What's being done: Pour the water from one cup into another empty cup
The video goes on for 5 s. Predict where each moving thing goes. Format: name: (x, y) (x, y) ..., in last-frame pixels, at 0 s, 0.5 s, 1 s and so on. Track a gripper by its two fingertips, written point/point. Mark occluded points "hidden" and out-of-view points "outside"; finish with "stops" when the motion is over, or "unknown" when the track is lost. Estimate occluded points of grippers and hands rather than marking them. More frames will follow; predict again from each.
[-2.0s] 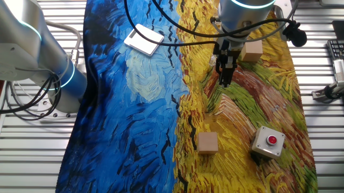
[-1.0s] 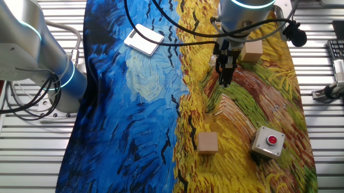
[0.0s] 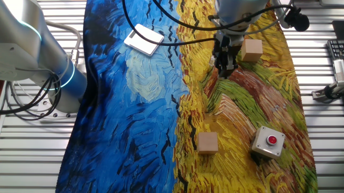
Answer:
gripper: (217, 61)/(221, 79) (218, 68)/(220, 74) (219, 70)/(219, 70) (218, 69)/(218, 69) (218, 62)/(218, 62) (216, 56)/(216, 56) (216, 54)/(216, 54) stops

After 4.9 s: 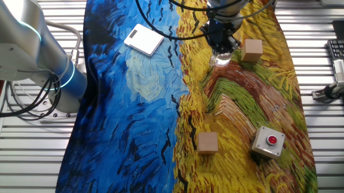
gripper: (216, 53)/(216, 53) (216, 53)/(216, 53) (217, 53)/(217, 53) (216, 52)/(216, 52) (215, 50)/(215, 50) (214, 47)/(214, 47) (208, 47)/(208, 47) (209, 46)/(209, 46) (217, 45)/(217, 45) stops

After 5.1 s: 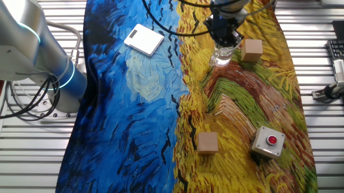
gripper: (219, 48)/(219, 48) (219, 52)/(219, 52) (218, 53)/(218, 53) (217, 52)/(220, 54) (214, 50)/(224, 56) stops

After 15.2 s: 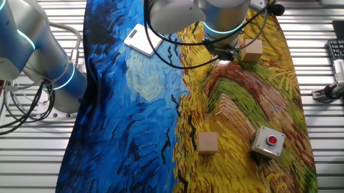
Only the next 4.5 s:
clear plastic cup: (225, 49) (225, 48) (224, 47) (223, 46) (221, 44) (220, 42) stops
gripper: (216, 56)/(220, 58) (216, 55)/(219, 57) (216, 54)/(219, 56) (214, 51)/(218, 53) (213, 47)/(217, 50) (212, 45)/(216, 47) stops

